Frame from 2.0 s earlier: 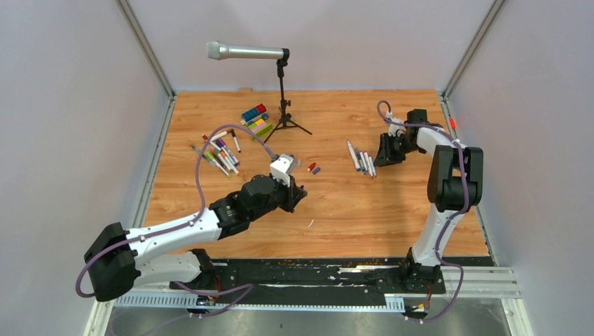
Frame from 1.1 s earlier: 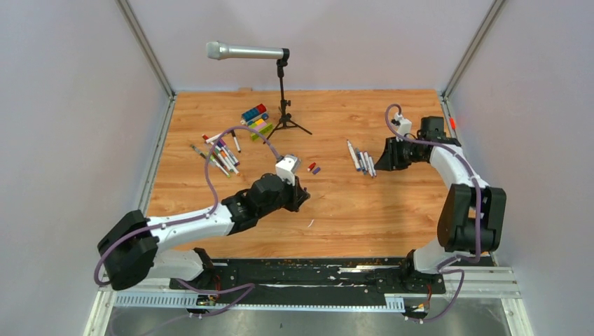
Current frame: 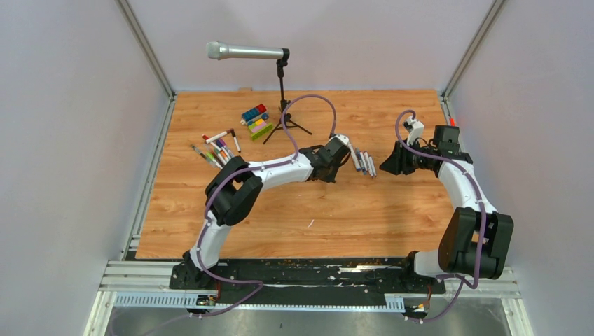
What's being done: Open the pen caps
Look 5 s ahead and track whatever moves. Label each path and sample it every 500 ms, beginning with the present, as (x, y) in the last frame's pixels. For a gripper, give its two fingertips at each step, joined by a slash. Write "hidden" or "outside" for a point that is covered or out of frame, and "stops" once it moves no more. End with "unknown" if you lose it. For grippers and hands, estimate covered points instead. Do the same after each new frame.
robot's left gripper: (327, 176)/(327, 176) (323, 173)/(325, 174) (322, 173)/(325, 174) (322, 169)/(327, 170) (322, 165)/(329, 168) (322, 165)/(329, 168) (322, 167)/(330, 170) (301, 178)/(310, 181) (253, 169)/(268, 168) (237, 147)/(251, 142) (235, 150)/(244, 148)

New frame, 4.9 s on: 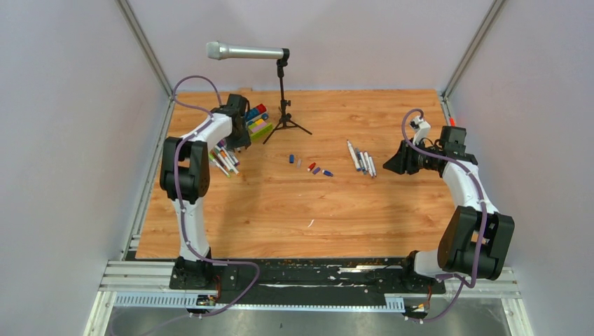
white pen with black tip: (236, 142) (236, 142) (235, 143) (235, 146) (243, 156) (263, 169) (292, 174) (324, 172) (343, 176) stops
black pen cap: hidden hidden hidden hidden hidden (261, 153) (290, 156) (324, 154) (342, 159) stops
robot's left gripper: (235, 151)/(245, 148) (232, 146)/(239, 144) (234, 145)/(239, 143) (236, 145)/(236, 145) (241, 156)/(241, 156) (261, 168)/(261, 168) (291, 175)/(291, 175) (327, 172)/(327, 172) (344, 176)/(344, 176) (349, 175)/(349, 175) (349, 174)/(349, 174)
robot's right gripper: (384, 165)/(388, 164) (384, 165)/(388, 164) (384, 165)/(389, 164) (384, 165)/(389, 164) (384, 165)/(389, 164) (380, 167)/(384, 165) (370, 176)/(374, 167) (356, 191)/(356, 177) (343, 194)/(342, 183) (340, 191)/(339, 184) (340, 190)/(339, 185)

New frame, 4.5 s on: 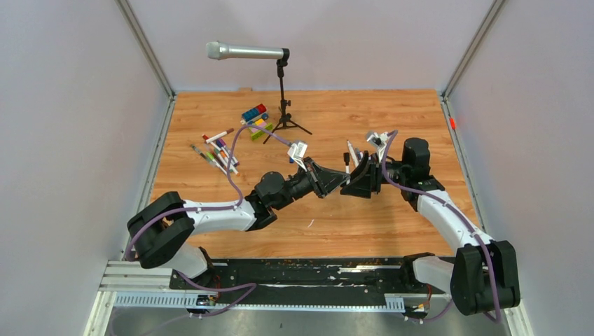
white pen with black tip: (347, 174) (347, 174) (346, 174) (346, 176) (346, 179) (345, 180) (342, 181) (338, 185) (333, 190) (340, 184) (370, 169)
black pen cap: (346, 158) (346, 158) (345, 158) (344, 159) (344, 163) (344, 165) (344, 167) hidden hidden (281, 158) (292, 170)
robot's left gripper: (349, 175)/(349, 175) (349, 174)/(349, 174) (349, 176)/(349, 176) (344, 175)/(349, 178) (327, 163)/(342, 170) (338, 161)/(350, 165) (347, 164)/(347, 164) (331, 155)/(331, 155) (269, 100)/(269, 100) (278, 143)/(278, 143) (294, 173)/(294, 173)
robot's right gripper: (340, 190)/(339, 184) (340, 190)/(339, 185) (340, 190)/(339, 185) (340, 189)/(340, 188) (340, 193)/(340, 191) (339, 194)/(339, 193) (338, 196)/(338, 195) (327, 191)/(326, 190) (325, 213)/(325, 212) (338, 196)/(339, 194) (371, 175)/(373, 174)

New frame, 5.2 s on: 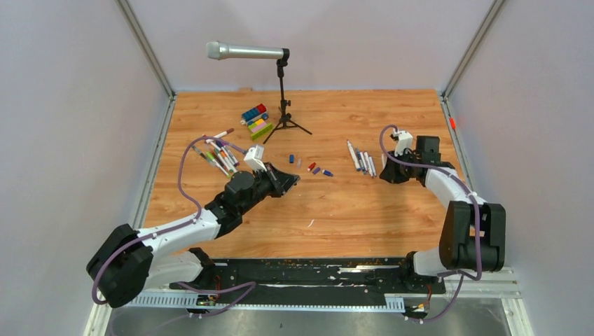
black pen cap: (298, 178) (300, 180) (301, 182) (307, 185) (327, 187) (332, 188) (336, 186) stops
robot's left gripper: (298, 177)/(298, 177) (300, 179)/(300, 179) (301, 180)/(301, 180) (306, 184)/(306, 184) (329, 184)/(330, 184) (334, 188)/(335, 189) (338, 183)/(342, 183) (336, 176)/(341, 178) (301, 155)/(314, 159) (240, 165)/(266, 167) (229, 170)/(250, 163)

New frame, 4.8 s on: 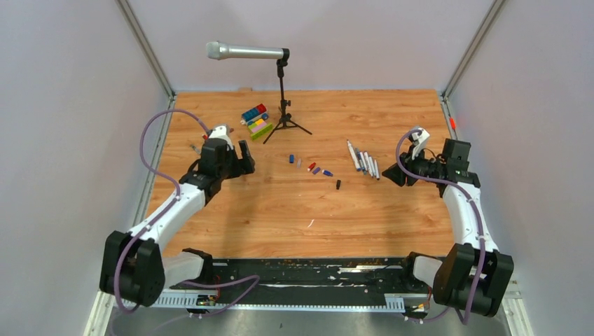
white pen with brown tip: hidden hidden (218, 136) (218, 136) (219, 136) (218, 133) (226, 141) (251, 169) (279, 185) (306, 187) (330, 184)
brown pen cap: (229, 131) hidden (229, 131) (229, 131) (228, 129) (226, 123) (231, 127) (251, 151) (279, 166) (305, 167) (329, 165)
robot's left gripper: (231, 167)/(253, 162) (220, 147)/(238, 138) (207, 129)/(228, 132) (214, 130)/(224, 134) (220, 135)/(224, 136) (222, 134)/(223, 134) (225, 128)/(225, 128) (253, 168)/(254, 168) (279, 180)/(279, 180) (315, 183)/(315, 184) (338, 181)/(338, 181)
robot's right gripper: (383, 172)/(387, 169) (384, 170)/(389, 167) (384, 171)/(389, 167) (384, 171)/(389, 167) (384, 171)/(389, 167) (384, 171)/(389, 167) (384, 171)/(388, 167) (378, 175)/(383, 167) (370, 183)/(374, 172) (360, 193)/(361, 182) (346, 196)/(346, 187)

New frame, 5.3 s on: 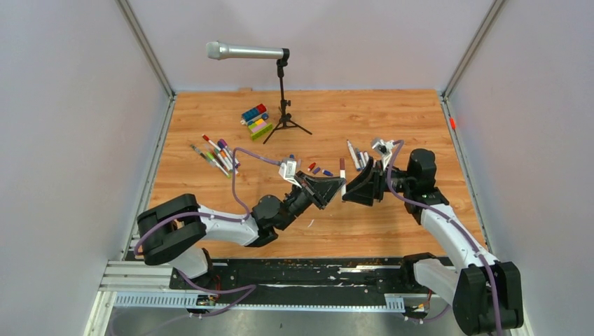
white pen with brown tip: (343, 183) (345, 185) (345, 189) (345, 193) (345, 194) (344, 193) (339, 197) (337, 199) (353, 188) (374, 176) (388, 172)
brown pen cap: (342, 164) (344, 167) (344, 171) (343, 175) (343, 176) (343, 176) (312, 135) (280, 116) (272, 154) (269, 188) (274, 200)
robot's left gripper: (344, 179)/(345, 179) (348, 180)/(348, 181) (328, 169)/(336, 175) (333, 167)/(344, 176) (344, 177)/(347, 179) (346, 176)/(346, 176) (334, 157)/(334, 157) (282, 103)/(282, 103) (268, 156)/(268, 156) (269, 187)/(269, 187) (274, 197)/(274, 197)
robot's right gripper: (342, 196)/(342, 189) (340, 192)/(340, 191) (341, 197)/(341, 196) (341, 201)/(341, 200) (340, 203)/(340, 201) (340, 202)/(340, 200) (335, 191)/(335, 189) (333, 211)/(333, 209) (348, 195)/(349, 193) (374, 178)/(375, 177) (384, 179)/(387, 179)

